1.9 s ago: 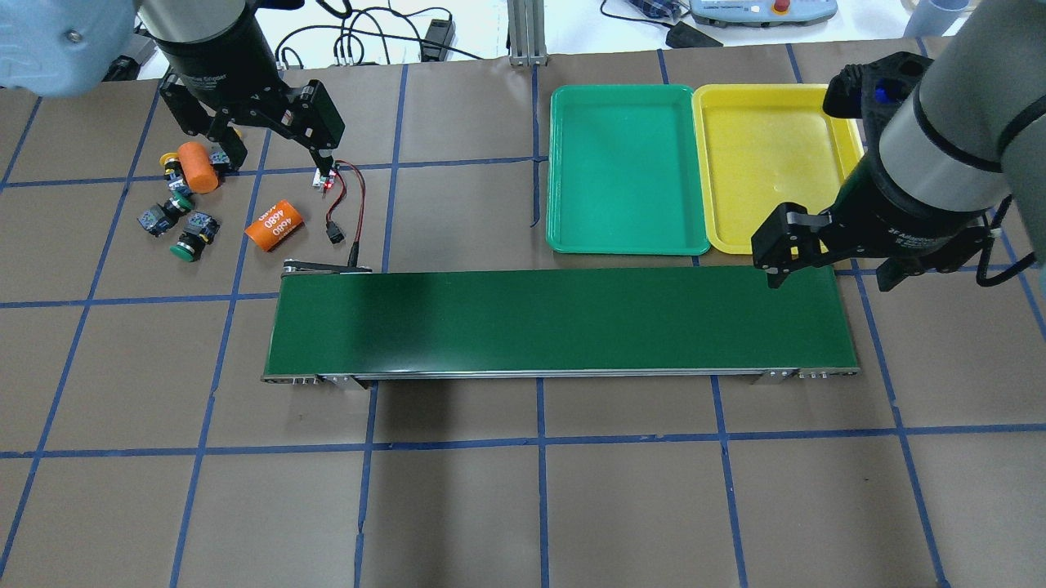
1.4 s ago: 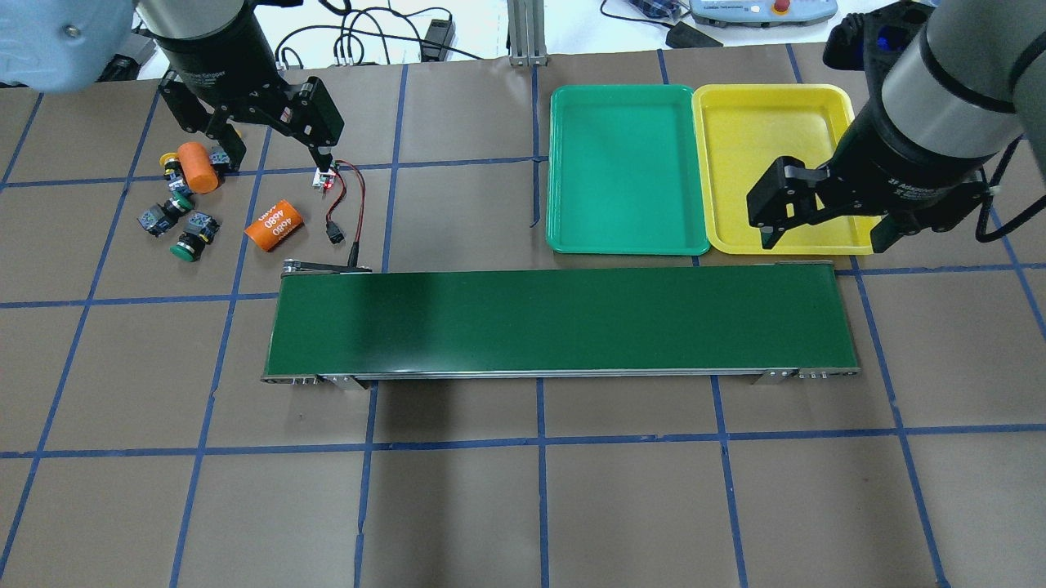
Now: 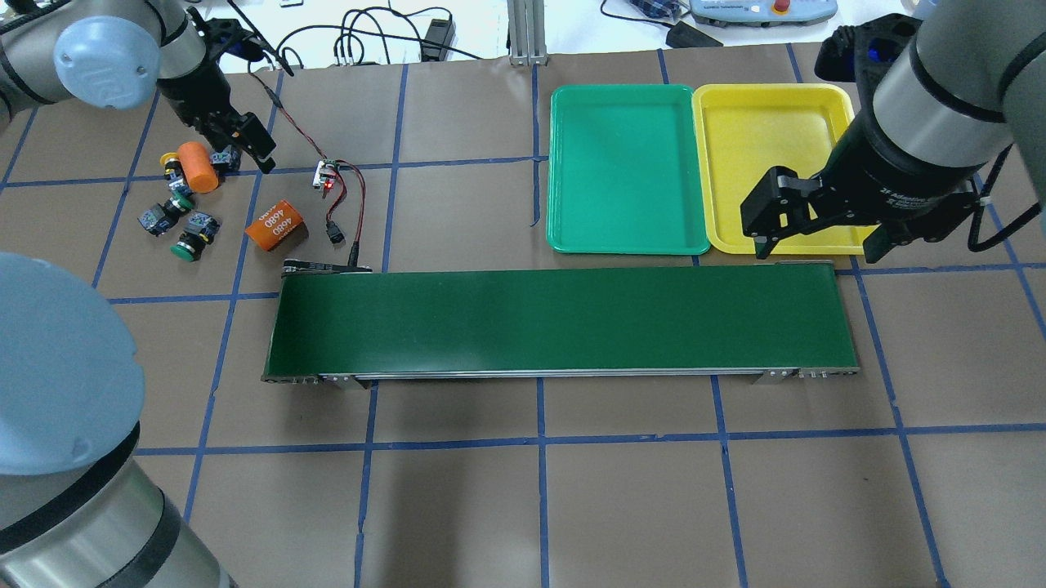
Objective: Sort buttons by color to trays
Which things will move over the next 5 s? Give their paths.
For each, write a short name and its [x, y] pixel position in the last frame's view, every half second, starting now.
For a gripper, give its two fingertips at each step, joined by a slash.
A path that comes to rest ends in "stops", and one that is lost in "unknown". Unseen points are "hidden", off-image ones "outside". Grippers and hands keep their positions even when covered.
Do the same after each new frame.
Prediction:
orange cylinder labeled 4680: [273, 225] [273, 225] [272, 224] [268, 214] [284, 227] [293, 263] [308, 282] [323, 300] [337, 310] [349, 310] [360, 310]
robot's left gripper: [237, 160]/[274, 182] [252, 189]/[282, 211] [264, 215]/[287, 232] [263, 203]/[278, 217] [288, 220]/[298, 240] [298, 255]/[301, 281] [318, 293]/[321, 319] [329, 301]/[335, 330] [312, 259]/[323, 310] [258, 168]/[277, 210] [209, 137]/[247, 159]
robot's right gripper: [763, 251]/[862, 255] [765, 262]/[865, 264] [772, 266]/[872, 268] [773, 266]/[873, 268] [773, 266]/[873, 268] [773, 267]/[873, 269] [773, 268]/[874, 271] [773, 271]/[874, 273] [782, 273]/[883, 274] stops

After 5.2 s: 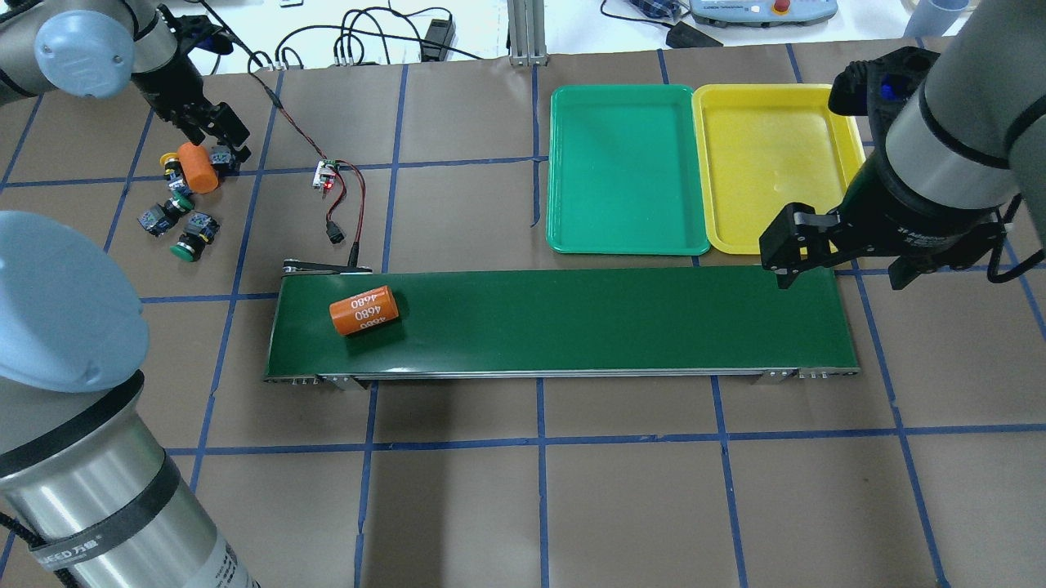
orange cylinder labeled 4680: [363, 310] [375, 310] [387, 310] [399, 310] [411, 310] [422, 310] [433, 310] [444, 310] [456, 310] [468, 310] [480, 309]
large yellow push button: [226, 152] [226, 152] [226, 152] [226, 151] [226, 151] [242, 162] [267, 179] [293, 197] [325, 242] [352, 278] [361, 282]
robot's left gripper: [202, 142]/[244, 157] [204, 149]/[253, 151] [209, 137]/[256, 139] [210, 145]/[255, 146] [204, 153]/[247, 153] [218, 153]/[239, 153] [245, 149]/[267, 151] [281, 202]/[304, 206] [319, 250]/[343, 257] [337, 281]/[359, 291] [348, 288]/[367, 303]

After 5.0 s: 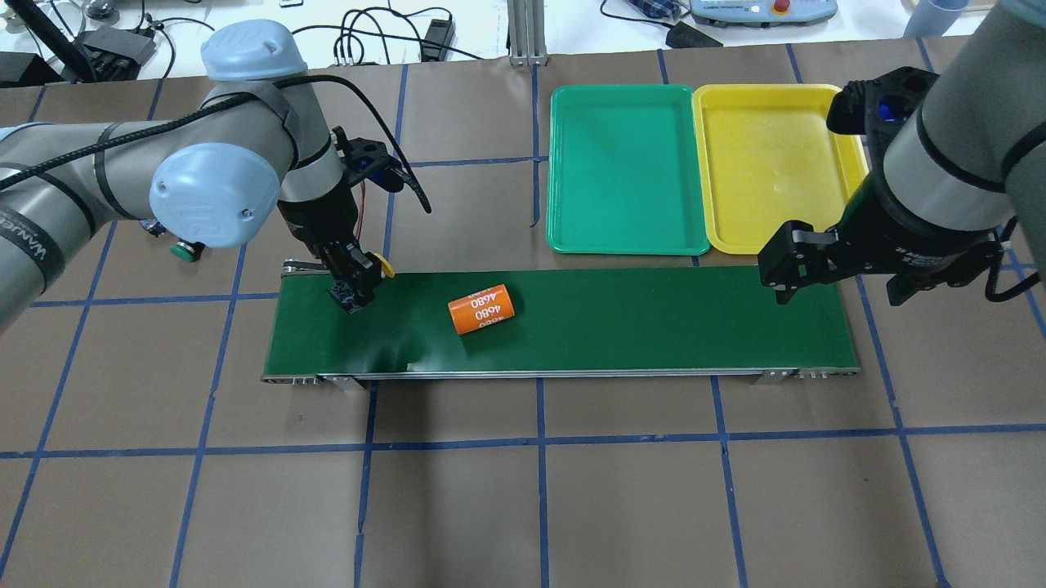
orange cylinder labeled 4680: [481, 309] [493, 309] [505, 309] [518, 309] [531, 309] [543, 309] [555, 309] [570, 307] [583, 307] [596, 307] [609, 307]
large yellow push button: [361, 283] [340, 298] [347, 306] [357, 313] [369, 315] [380, 315] [391, 315] [407, 315] [420, 315] [432, 315] [446, 315]
plain orange cylinder: hidden hidden hidden hidden [196, 168] [196, 168] [196, 168] [196, 168] [196, 168] [197, 168] [218, 171]
robot's left gripper: [347, 288]/[366, 302] [327, 299]/[342, 315] [327, 308]/[339, 327] [300, 261]/[326, 303] [205, 173]/[240, 204] [165, 149]/[198, 174] [170, 146]/[198, 171] [176, 145]/[204, 170] [180, 148]/[208, 173] [186, 155]/[214, 176] [202, 166]/[242, 173]
robot's right gripper: [782, 294]/[885, 295] [783, 294]/[885, 296] [782, 295]/[885, 297] [782, 298]/[884, 300] [782, 300]/[884, 301] [778, 294]/[879, 296] [777, 289]/[878, 291] [776, 292]/[875, 295] [772, 294]/[870, 297] [772, 296]/[870, 299] [767, 294]/[865, 305]

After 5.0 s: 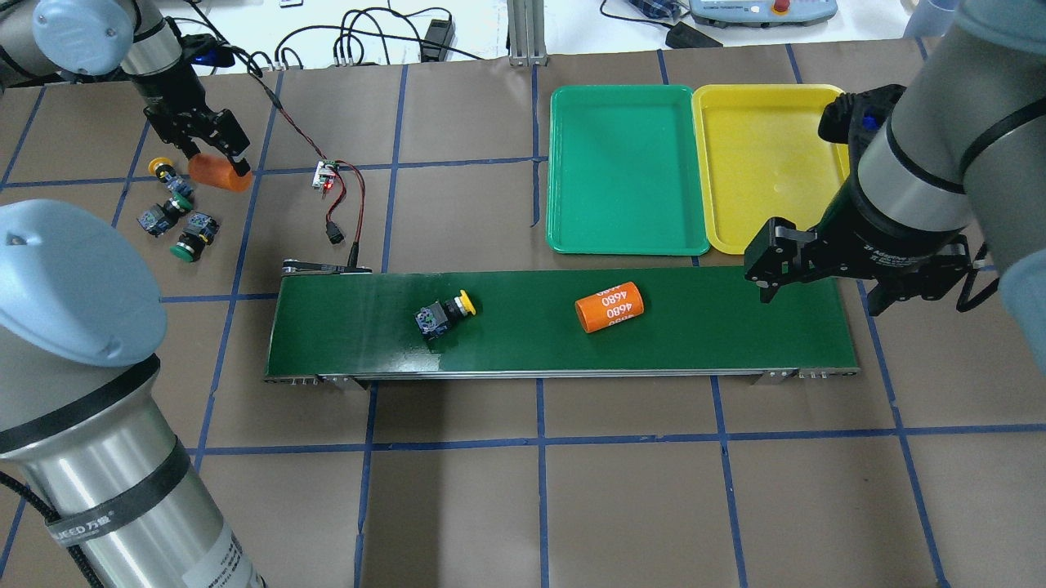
orange cylinder labeled 4680: [610, 307] [623, 306] [635, 305] [648, 305] [661, 305] [674, 304] [687, 303] [700, 303] [712, 302] [724, 302] [735, 302]
large yellow push button: [446, 315] [458, 314] [470, 314] [483, 313] [496, 313] [509, 312] [522, 312] [534, 312] [546, 312] [557, 312] [569, 312]
plain orange cylinder: [219, 172] [271, 227] [312, 275] [331, 294] [335, 301] [338, 308] [345, 310] [355, 308] [365, 307] [376, 307] [387, 307]
robot's left gripper: [204, 167]/[244, 173] [254, 228]/[306, 227] [291, 274]/[348, 274] [306, 297]/[363, 300] [312, 316]/[368, 317] [315, 310]/[370, 310] [313, 301]/[373, 300] [302, 275]/[365, 272] [248, 209]/[310, 209] [194, 199]/[243, 208] [182, 211]/[224, 225]
robot's right gripper: [767, 294]/[865, 305] [765, 288]/[862, 309] [760, 265]/[852, 292] [758, 254]/[847, 283] [762, 256]/[851, 284] [761, 258]/[851, 287] [758, 267]/[847, 296] [755, 274]/[842, 303] [752, 272]/[838, 300] stops

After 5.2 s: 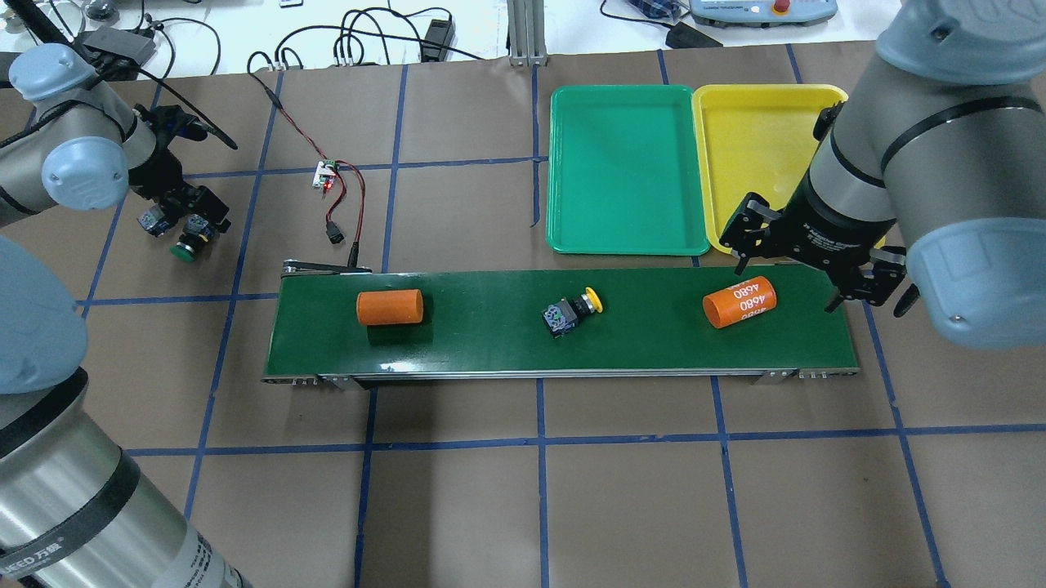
orange cylinder labeled 4680: [739, 302] [754, 302] hidden [780, 301] [793, 299] [804, 298] [814, 294] [823, 291] [842, 286] [874, 278] [886, 271]
large yellow push button: [572, 312] [586, 310] [598, 310] [610, 310] [622, 310] [636, 305] [655, 291] [674, 278] [715, 249] [789, 198] [821, 190]
plain orange cylinder: [391, 307] [403, 307] [415, 307] [427, 307] [439, 311] [451, 314] [462, 314] [474, 314] [486, 313] [500, 312] [514, 312]
green push button: [194, 237] [197, 237] [227, 244] [280, 276] [316, 303] [343, 319] [354, 319] [366, 319] [378, 319] [392, 319] [405, 319]
green push button: [165, 214] [165, 214] [165, 214] hidden hidden hidden hidden hidden [167, 213] [171, 211] [217, 224]
robot's left gripper: [185, 215]/[226, 229] [198, 223]/[228, 233] [228, 227]/[249, 231] [284, 259]/[308, 262] [319, 296]/[348, 296] [271, 250]/[332, 250] [167, 200]/[216, 210] [129, 194]/[165, 211] [145, 204]/[173, 227] [163, 216]/[176, 225] [199, 222]/[217, 227]
robot's right gripper: [740, 267]/[819, 302] [688, 245]/[751, 291] [634, 244]/[685, 290] [619, 262]/[667, 306] [618, 273]/[662, 317] [614, 285]/[657, 329] [624, 304]/[652, 331] [642, 291]/[662, 309] [705, 223]/[731, 236] [776, 193]/[804, 199] [808, 192]/[835, 193]

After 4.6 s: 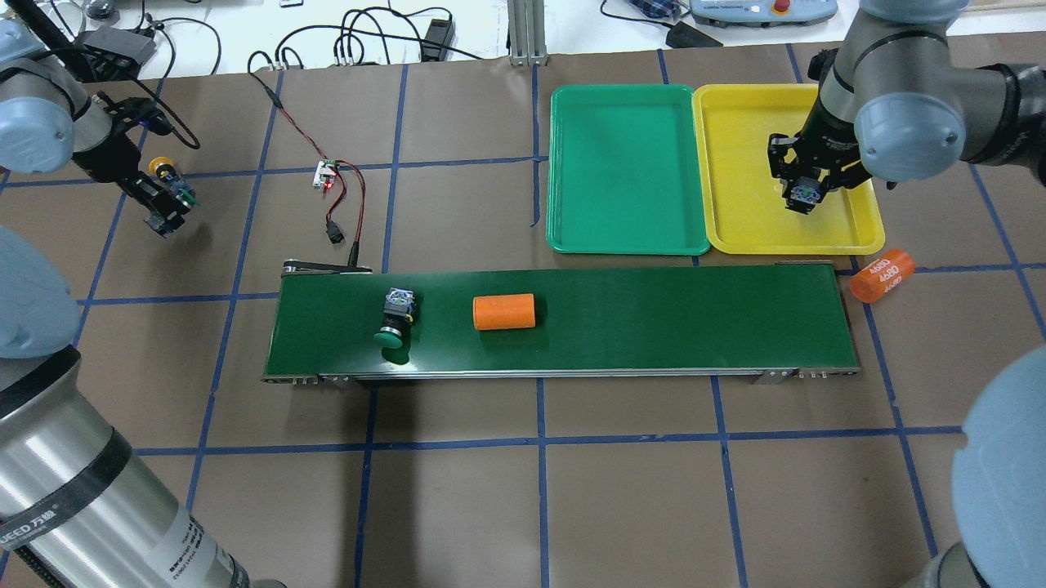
plain orange cylinder: [503, 312] [517, 312] [529, 312] [543, 311] [557, 310] [567, 310] [582, 310] [596, 310] [604, 310] [619, 309] [635, 309]
green push button: [395, 319] [408, 319] [421, 317] [434, 317] [447, 317] [457, 317] [471, 317] [485, 317] [494, 317] [509, 316] [523, 315]
green push button: [172, 211] [230, 227] [296, 269] [327, 283] [354, 294] [366, 294] [380, 295] [394, 296] [403, 296] [417, 294] [431, 294]
robot's left gripper: [166, 216]/[179, 224] [218, 230]/[238, 233] [289, 273]/[315, 275] [326, 293]/[352, 294] [317, 306]/[371, 305] [300, 270]/[362, 269] [232, 198]/[294, 195] [166, 142]/[221, 141] [129, 140]/[179, 134] [143, 162]/[190, 154] [153, 173]/[196, 164]
robot's right gripper: [786, 191]/[814, 196] [811, 194]/[838, 194] [805, 196]/[842, 196] [807, 195]/[870, 196] [845, 195]/[926, 196] [851, 218]/[944, 219] [837, 226]/[929, 226] [807, 244]/[896, 243] [769, 261]/[856, 257] [763, 271]/[850, 267] [765, 273]/[851, 268]

